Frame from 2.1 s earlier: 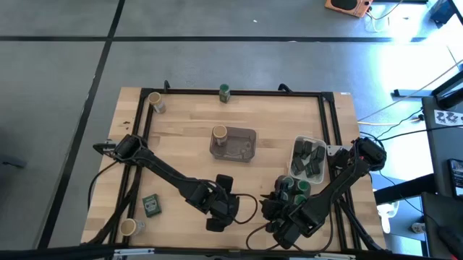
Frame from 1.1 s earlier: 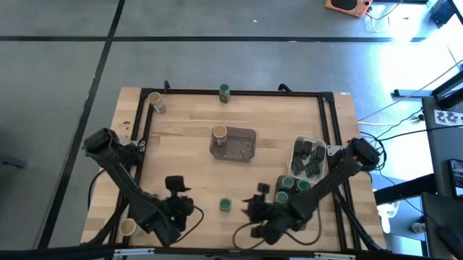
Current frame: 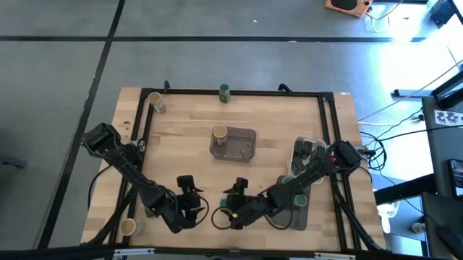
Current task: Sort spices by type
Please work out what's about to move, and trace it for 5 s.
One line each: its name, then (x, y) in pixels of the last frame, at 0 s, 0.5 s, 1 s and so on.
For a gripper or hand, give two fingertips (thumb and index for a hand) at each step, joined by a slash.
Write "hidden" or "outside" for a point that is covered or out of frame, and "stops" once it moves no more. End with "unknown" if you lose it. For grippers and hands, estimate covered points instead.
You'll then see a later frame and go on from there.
green-lidded spice jar: (225, 205) (226, 203) (255, 210) (283, 215) (279, 214) (276, 213) (276, 211) (278, 210) hidden hidden hidden
robot's left gripper: (203, 192)/(204, 207) (203, 191)/(204, 207) (203, 191)/(205, 206) (204, 191)/(205, 206) (204, 190)/(206, 205) (204, 190)/(206, 205) (204, 190)/(206, 205) (204, 190)/(206, 205) (204, 191)/(205, 206) (167, 196)/(170, 212) (150, 195)/(149, 210)
robot's right gripper: (221, 210)/(224, 193) (222, 207)/(223, 197) (249, 215)/(250, 203) (279, 221)/(280, 208) (275, 219)/(277, 207) (271, 216)/(273, 206) (270, 216)/(274, 203) (275, 218)/(279, 200) (250, 210)/(255, 192) (234, 198)/(239, 182) (233, 200)/(237, 183)

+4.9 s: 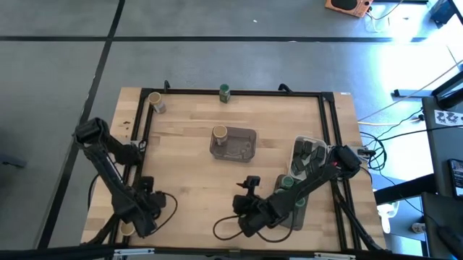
robot's left gripper: (150, 195)/(151, 210) (155, 196)/(150, 211) (158, 194)/(154, 208) (156, 191)/(153, 206) (160, 191)/(159, 206) (187, 182)/(191, 195) (201, 188)/(197, 203) (205, 190)/(198, 205) (207, 187)/(199, 205) stops

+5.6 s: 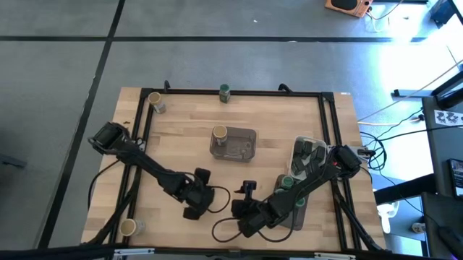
robot's left gripper: (207, 190)/(205, 201) (227, 199)/(224, 213) (232, 196)/(229, 211) (234, 195)/(232, 208) (234, 192)/(232, 208) (229, 194)/(226, 211) (216, 193)/(214, 210) (219, 191)/(217, 207) stops
robot's right gripper: (233, 208)/(235, 191) (240, 212)/(241, 194) (241, 207)/(244, 190) (237, 203)/(240, 186) (235, 203)/(238, 187) (236, 204)/(239, 187) (228, 211)/(232, 193) (224, 208)/(229, 191) stops

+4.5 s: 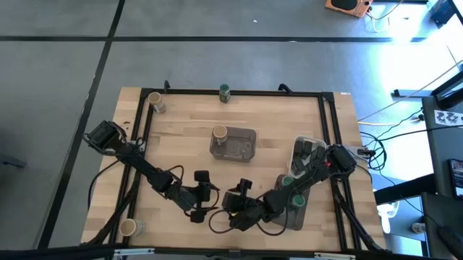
dark green spice box: (229, 201) (230, 201) (265, 181) hidden hidden hidden (307, 167) stops
robot's left gripper: (220, 190)/(218, 207) (220, 190)/(218, 207) (219, 190)/(218, 207) (219, 190)/(218, 207) (219, 190)/(218, 206) (219, 189)/(218, 205) (219, 189)/(218, 205) (219, 188)/(218, 205) (219, 189)/(218, 205) (222, 187)/(221, 204) (221, 205)/(216, 223)
robot's right gripper: (224, 207)/(228, 191) (224, 206)/(227, 193) (255, 184)/(261, 171) (283, 170)/(290, 158) (300, 163)/(306, 151) (301, 167)/(305, 154) (298, 173)/(302, 161) (299, 176)/(304, 160) (291, 180)/(297, 165) (259, 188)/(264, 171) (251, 194)/(255, 177)

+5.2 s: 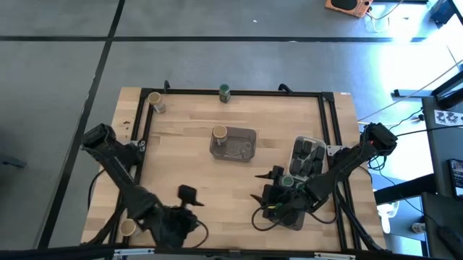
clear jar with wooden lid: (132, 227) hidden hidden hidden hidden hidden (172, 220) hidden hidden hidden hidden
robot's left gripper: (206, 205)/(201, 224) (166, 209)/(165, 228) (143, 220)/(144, 239) (131, 216)/(133, 235) (132, 216)/(133, 235) (132, 217)/(133, 234) (154, 208)/(156, 223) (193, 181)/(192, 196) (216, 146)/(216, 161) (220, 137)/(220, 151) (216, 136)/(217, 150)
robot's right gripper: (251, 194)/(255, 177) (249, 190)/(253, 173) (246, 174)/(252, 158) (245, 172)/(251, 156) (245, 172)/(250, 156) (245, 174)/(250, 158) (245, 179)/(250, 163) (247, 187)/(251, 170) (247, 189)/(251, 172) (251, 188)/(255, 172) (251, 187)/(255, 171)

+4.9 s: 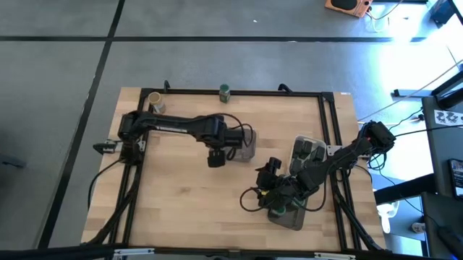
human hand: outside outside outside outside outside outside outside outside (239, 248)/(257, 240) (226, 232)/(245, 225) (226, 231)/(243, 227)
robot's left gripper: (217, 136)/(218, 149) (217, 139)/(217, 152) (218, 140)/(218, 154) (217, 139)/(217, 154) (212, 124)/(214, 142) (206, 105)/(210, 123) (199, 105)/(205, 122) (200, 116)/(207, 130) stops
robot's right gripper: (251, 187)/(255, 171) (251, 187)/(255, 171) (251, 187)/(255, 171) (251, 187)/(255, 171) (250, 186)/(255, 170) (248, 172)/(254, 156) (243, 128)/(250, 113) (238, 103)/(246, 90) (225, 94)/(233, 83) (220, 91)/(228, 81) (221, 90)/(227, 82)

